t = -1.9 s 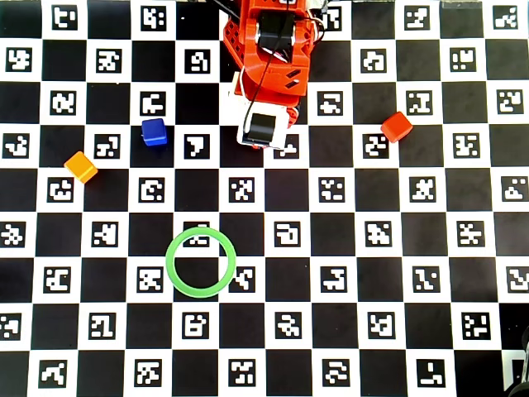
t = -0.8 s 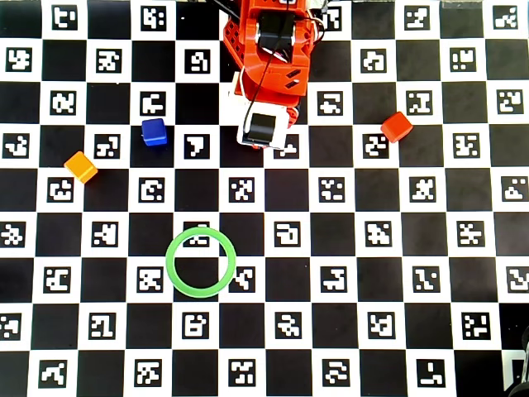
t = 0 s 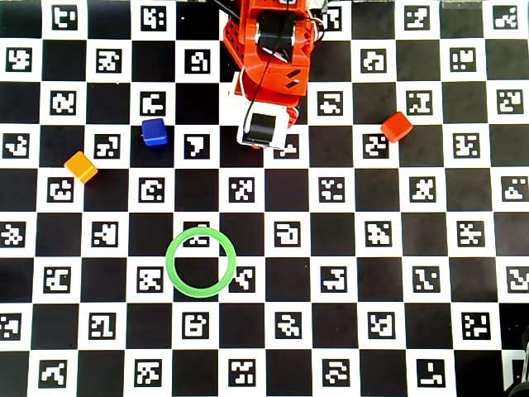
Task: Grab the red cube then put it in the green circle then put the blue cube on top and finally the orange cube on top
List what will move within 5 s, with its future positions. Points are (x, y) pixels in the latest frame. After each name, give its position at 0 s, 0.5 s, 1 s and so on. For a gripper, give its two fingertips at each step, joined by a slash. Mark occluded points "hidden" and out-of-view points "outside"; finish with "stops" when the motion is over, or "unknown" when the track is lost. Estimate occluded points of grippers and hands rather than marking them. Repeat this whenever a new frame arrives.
red robot gripper: (266, 146)/(256, 146) (266, 146)/(256, 146) (270, 146)/(260, 145) (285, 144)/(276, 139) (319, 137)/(312, 130) (357, 145)/(347, 128) (391, 154)/(377, 127) (409, 152)/(391, 122) (416, 154)/(393, 118) (412, 150)/(390, 115) (415, 150)/(390, 114)

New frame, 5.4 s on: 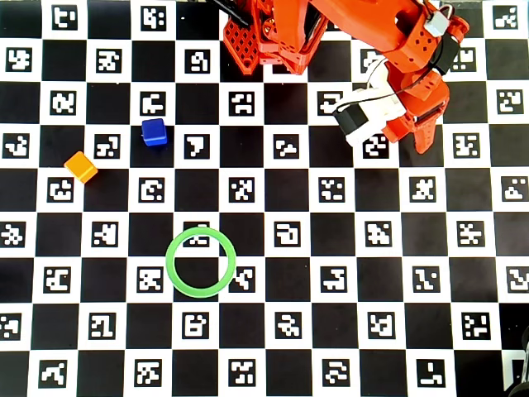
red robot gripper: (422, 151)/(393, 114) (417, 157)/(391, 116) (407, 145)/(391, 117) (404, 143)/(390, 119) (383, 158)/(370, 134) (357, 176)/(345, 152) (314, 204)/(304, 179) (229, 249)/(223, 222) (204, 268)/(202, 242) stops

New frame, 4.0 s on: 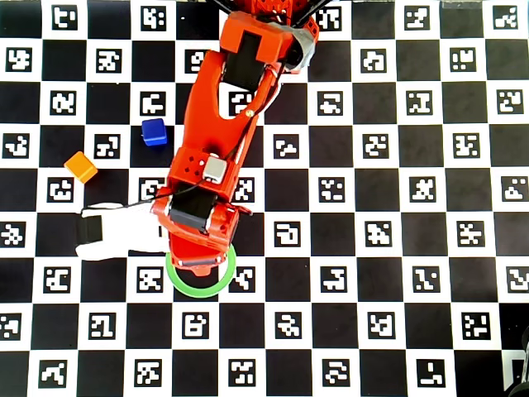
red robot gripper: (204, 268)/(202, 242) (204, 269)/(202, 244) (203, 271)/(202, 245) (202, 271)/(202, 246) (201, 270)/(201, 244) (201, 270)/(201, 244) (199, 283)/(201, 243) (197, 289)/(201, 238) (196, 269)/(201, 212) (177, 225)/(182, 166) (162, 186)/(163, 130)

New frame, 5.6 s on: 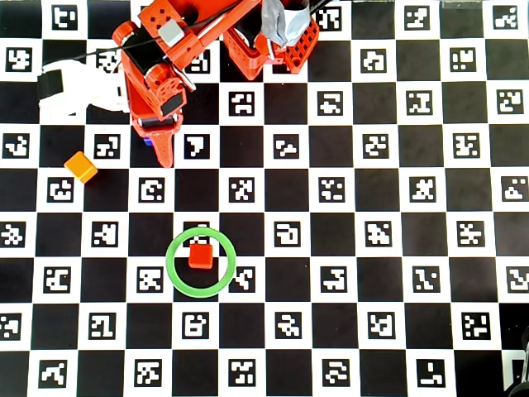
blue cube: (154, 131) (154, 131) (154, 131) (154, 131) (154, 131) (154, 129) (158, 130) (165, 163) (173, 203) (178, 227) hidden
red robot gripper: (167, 166)/(159, 116) (162, 160)/(157, 111) (159, 163)/(156, 114) (155, 166)/(154, 117) (154, 152)/(154, 117) (155, 144)/(154, 117) (159, 145)/(157, 118) (165, 178)/(165, 150) (171, 218)/(174, 190) (185, 250)/(189, 223) (201, 266)/(203, 240)

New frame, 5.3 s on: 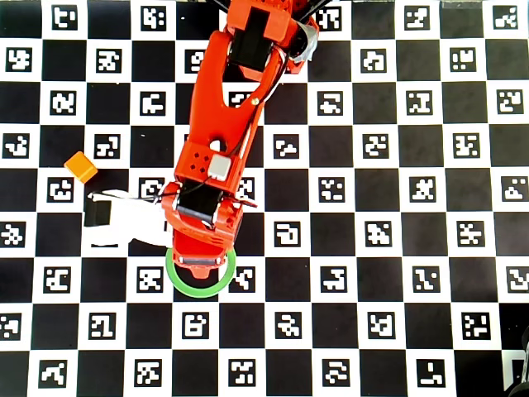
red robot gripper: (201, 270)/(203, 244) (199, 267)/(201, 241) (195, 266)/(198, 240) (195, 266)/(198, 240) (196, 266)/(199, 240) (196, 268)/(199, 240) (194, 281)/(199, 240) (193, 294)/(200, 237) (194, 279)/(200, 221) (172, 248)/(183, 188) (91, 204)/(121, 149)

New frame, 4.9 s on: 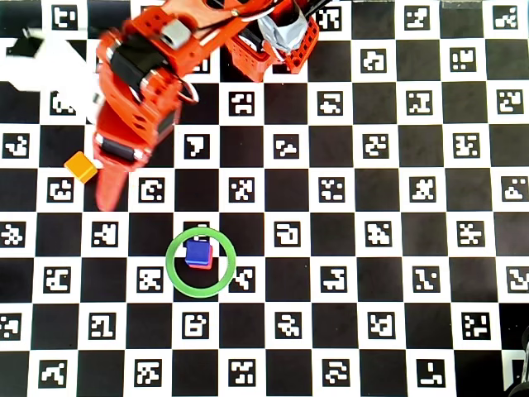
orange cube: (81, 167) (81, 167) (81, 167) (81, 167) (81, 167) (81, 167) (81, 167) (86, 164) (90, 160) (91, 171) (117, 195)
red robot gripper: (105, 209)/(132, 153) (34, 181)/(76, 133) (26, 185)/(70, 141) (43, 192)/(83, 151) (53, 194)/(89, 155) (60, 192)/(91, 157) (64, 189)/(91, 157) (72, 180)/(95, 154) (80, 172)/(98, 151) (81, 183)/(99, 160) (111, 208)/(125, 184)

